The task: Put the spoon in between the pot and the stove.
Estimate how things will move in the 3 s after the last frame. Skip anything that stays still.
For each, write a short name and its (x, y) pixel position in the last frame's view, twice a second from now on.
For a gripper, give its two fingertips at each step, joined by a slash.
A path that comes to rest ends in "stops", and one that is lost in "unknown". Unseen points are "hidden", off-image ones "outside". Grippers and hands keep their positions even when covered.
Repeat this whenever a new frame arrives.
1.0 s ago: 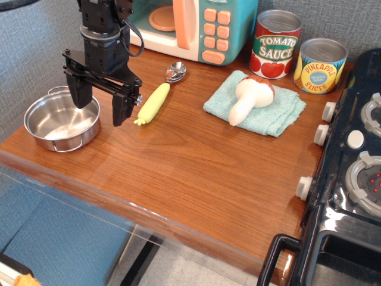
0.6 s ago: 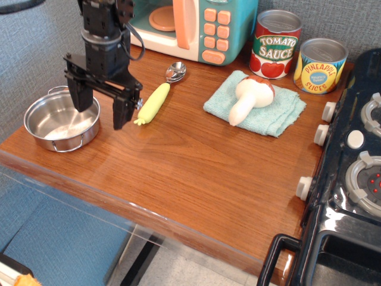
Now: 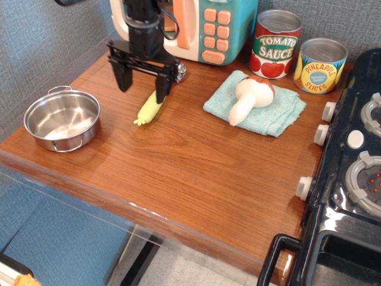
spoon with yellow-green handle: (160, 94) (159, 94) (158, 94) (157, 108) (180, 163) (189, 167) (194, 170)
black robot gripper: (124, 91)/(160, 103) (133, 103)/(162, 111) (142, 108)/(160, 113) (137, 121)/(157, 129) (157, 176)/(176, 188) (165, 179)/(188, 193) (160, 171)/(196, 192)

